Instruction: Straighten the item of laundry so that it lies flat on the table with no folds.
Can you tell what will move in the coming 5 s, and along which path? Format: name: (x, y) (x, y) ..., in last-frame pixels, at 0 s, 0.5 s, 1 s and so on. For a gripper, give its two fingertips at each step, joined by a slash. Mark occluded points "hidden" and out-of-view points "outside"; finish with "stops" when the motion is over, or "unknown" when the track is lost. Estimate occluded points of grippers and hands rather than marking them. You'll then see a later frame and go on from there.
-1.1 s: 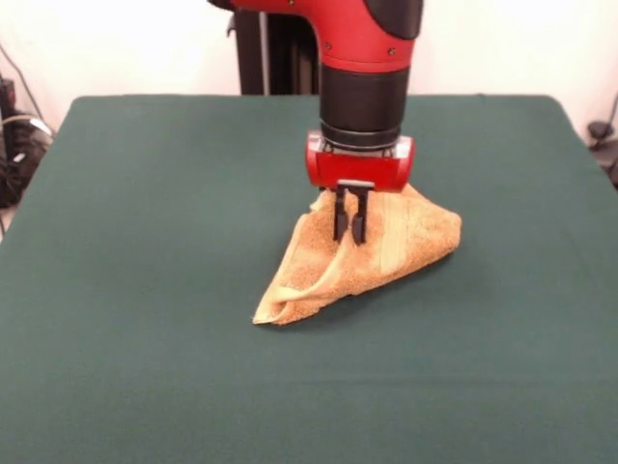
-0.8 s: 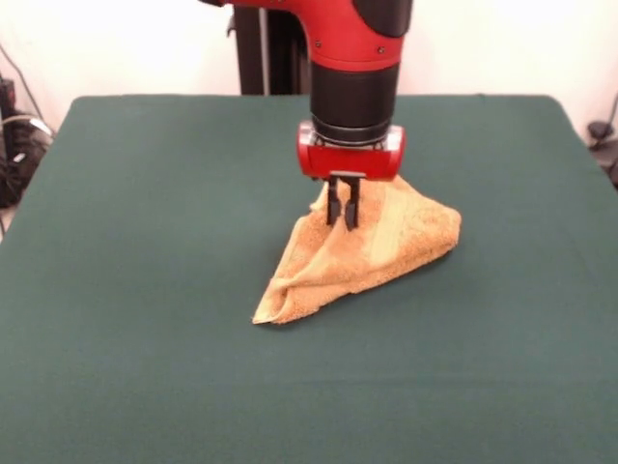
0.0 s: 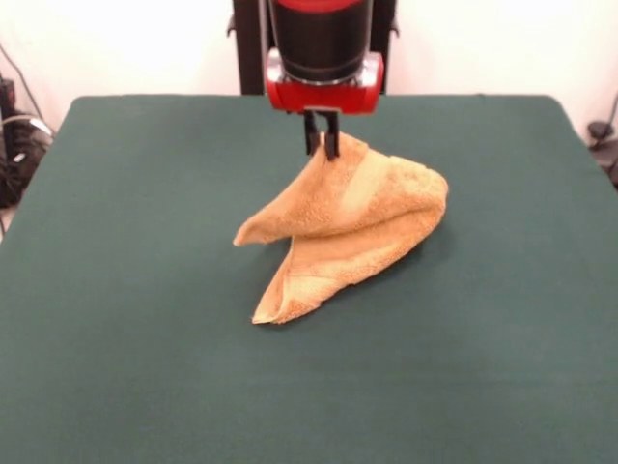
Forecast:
orange towel: (346, 220) (327, 210) (307, 208) (303, 208) (357, 223) (373, 225) (409, 245) (436, 264) (457, 280) (479, 289) (486, 293)
gripper: (327, 156)/(327, 156) (303, 139)/(303, 139) (260, 139)/(260, 139) (267, 140)/(267, 140) (394, 164)/(394, 164) (476, 187)/(476, 187) (504, 221)/(504, 221) (542, 283)/(542, 283) (603, 312)/(603, 312) outside outside

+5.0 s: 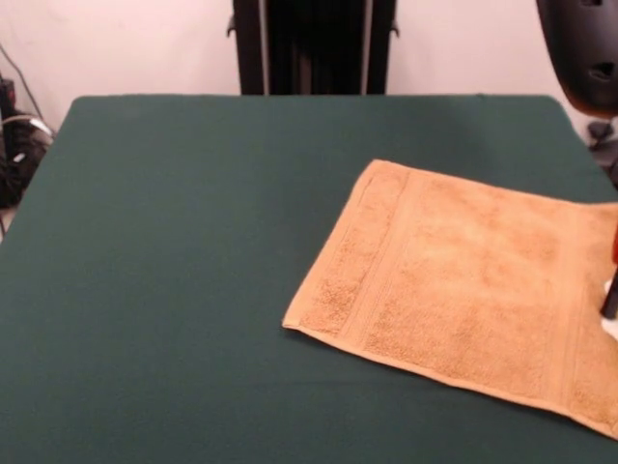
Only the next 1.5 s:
gripper: outside outside/(596, 328) (469, 328)/(434, 304) (317, 285)/(288, 260)

